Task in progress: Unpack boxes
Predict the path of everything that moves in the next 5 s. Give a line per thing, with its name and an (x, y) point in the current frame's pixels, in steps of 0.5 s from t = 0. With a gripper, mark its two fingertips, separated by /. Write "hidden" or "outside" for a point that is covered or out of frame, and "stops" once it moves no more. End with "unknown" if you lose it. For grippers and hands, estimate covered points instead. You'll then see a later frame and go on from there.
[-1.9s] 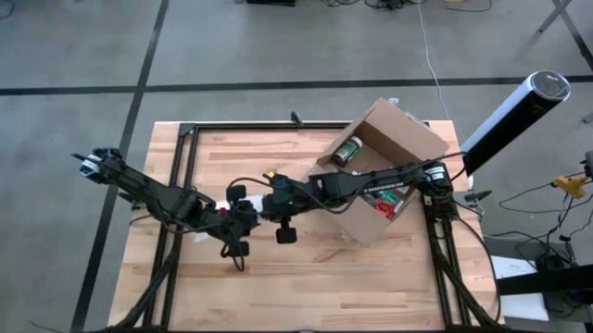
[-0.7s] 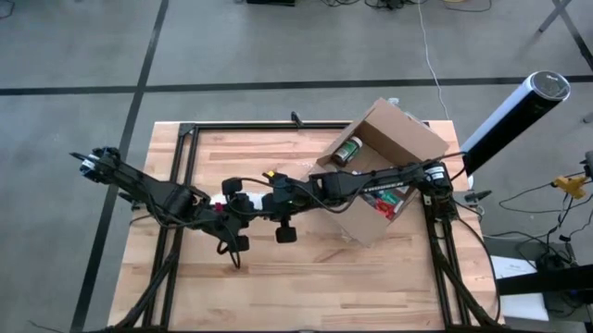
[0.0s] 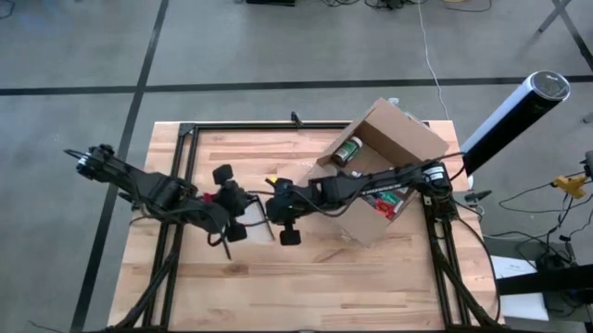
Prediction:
white mesh zipper pouch: (242, 222) (239, 212) (226, 197) (231, 205) (236, 213) (239, 219) (241, 224) (241, 222) (241, 222) (239, 219) (234, 218)
robot's left gripper: (257, 198)/(257, 198) (240, 180)/(240, 180) (238, 183)/(238, 183) (253, 203)/(253, 203) (257, 208)/(257, 208) (256, 215)/(256, 215) stops
robot's right gripper: (269, 221)/(269, 221) (282, 229)/(282, 229) (283, 229)/(283, 229) (264, 214)/(263, 212) (262, 217)/(260, 208) (264, 211)/(263, 203) (265, 215)/(263, 206) (264, 222)/(262, 212) (261, 220)/(259, 211) (257, 217)/(255, 208) (256, 213)/(255, 212)

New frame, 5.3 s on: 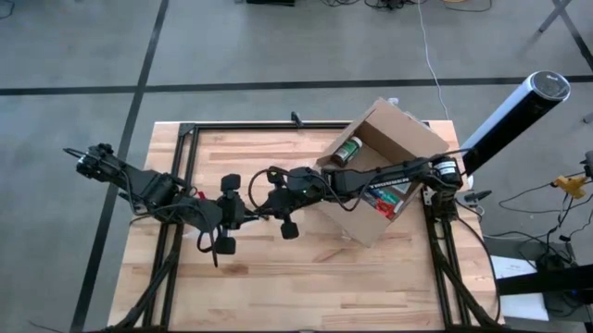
white mesh zipper pouch: (232, 220) (233, 219) (235, 218) (237, 213) (239, 207) (250, 193) (257, 173) (259, 165) (276, 168) (277, 175) (275, 179)
robot's left gripper: (259, 217)/(259, 217) (258, 221)/(258, 221) (258, 222)/(258, 222) (258, 219)/(258, 219) (258, 216)/(258, 216) (250, 206)/(250, 209) (248, 176)/(248, 178) (243, 154)/(244, 157) (253, 153)/(255, 157) (260, 150)/(266, 161) (264, 166)/(268, 175)
robot's right gripper: (256, 214)/(255, 214) (253, 209)/(253, 208) (255, 209)/(254, 203) (254, 213)/(254, 212) (253, 192)/(253, 192) (254, 180)/(254, 180) (263, 159)/(263, 159) (265, 160)/(265, 160) (269, 157)/(269, 157) (278, 175)/(278, 175) (278, 178)/(278, 178)

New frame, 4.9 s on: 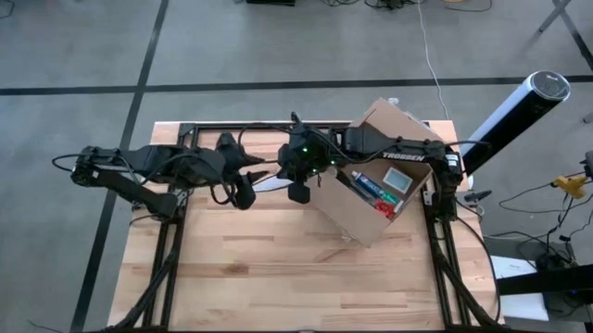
white mesh zipper pouch: (275, 179) (275, 179) (274, 179) (270, 175) (266, 168) (263, 166) (258, 165) (256, 166) stops
robot's left gripper: (265, 161)/(269, 171) (269, 171)/(273, 181) (268, 170)/(270, 175) (268, 171)/(268, 171) (261, 162)/(261, 162) (253, 159)/(253, 159) (247, 156)/(247, 156) (246, 157)/(246, 157) stops
robot's right gripper: (278, 178)/(278, 178) (276, 177)/(276, 177) (275, 177)/(275, 177) (274, 172)/(274, 172) (295, 161)/(296, 150) (305, 146)/(308, 134) (315, 160)/(317, 151) (351, 167)/(356, 160) (345, 152)/(353, 144) (331, 136)/(339, 127) (322, 143)/(329, 135)

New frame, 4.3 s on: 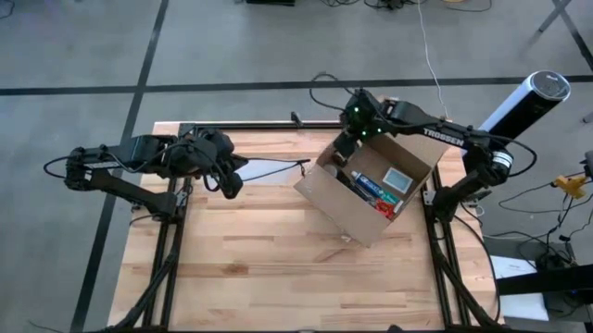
robot's right gripper: (336, 142)/(345, 133) (325, 143)/(332, 134) (320, 149)/(326, 141) (337, 143)/(343, 133) (342, 144)/(348, 135) (342, 145)/(348, 137) (353, 145)/(361, 138) (348, 157)/(355, 153) (333, 149)/(340, 144) (344, 161)/(351, 155) (361, 162)/(367, 156)

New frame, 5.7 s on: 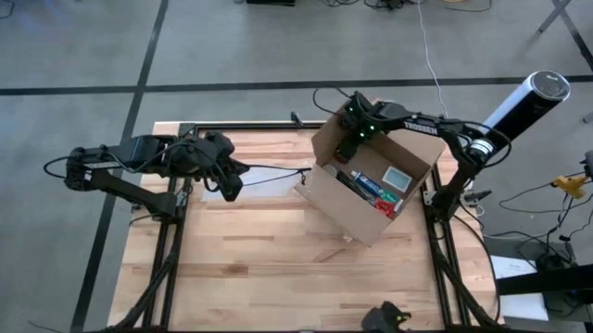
green-labeled bottle: (347, 148) (352, 149) (373, 169) (381, 177) (379, 177) (379, 177) (378, 177) (378, 178) (378, 178) (383, 177) (388, 178)
open cardboard box: (371, 171) (370, 169) (374, 177) (375, 182) stops
robot's left gripper: (249, 168)/(249, 168) (249, 168)/(249, 168) (249, 168)/(249, 168) (249, 168)/(249, 168) (249, 169)/(249, 169) (249, 170)/(249, 170) (251, 170)/(251, 170) (262, 176)/(262, 176) (261, 178)/(261, 178) (262, 181)/(262, 181) (262, 182)/(262, 182)
robot's right gripper: (341, 147)/(347, 140) (344, 151)/(349, 143) (366, 166)/(371, 159) (371, 165)/(376, 158) (383, 179)/(384, 170) (384, 176)/(382, 166) (381, 176)/(380, 165) (391, 194)/(386, 183) (381, 185)/(376, 174) (379, 183)/(374, 173) (384, 190)/(380, 179)

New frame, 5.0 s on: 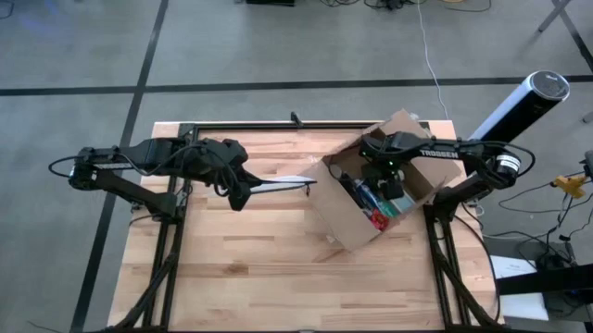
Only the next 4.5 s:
white mesh zipper pouch: (263, 183) (263, 185) (262, 188) (259, 195) (259, 194) (259, 194) (273, 187) (280, 182) stops
green-labeled bottle: (388, 178) (390, 179) (391, 179) (388, 178) (371, 167) (339, 146) (309, 152) (296, 162) (290, 161) (288, 157)
robot's left gripper: (261, 182)/(261, 182) (261, 183)/(261, 183) (261, 184)/(261, 184) (261, 184)/(261, 184) (261, 185)/(261, 185) (262, 184)/(262, 184) (267, 176)/(267, 176) (268, 170)/(268, 170) (273, 165)/(273, 165) (270, 170)/(270, 170)
robot's right gripper: (385, 191)/(381, 179) (390, 197)/(385, 180) (389, 198)/(385, 182) (383, 191)/(383, 178) (362, 184)/(364, 172) (332, 151)/(330, 139) (305, 158)/(299, 146) (295, 168)/(287, 156) (286, 169)/(279, 157) (288, 161)/(279, 149)

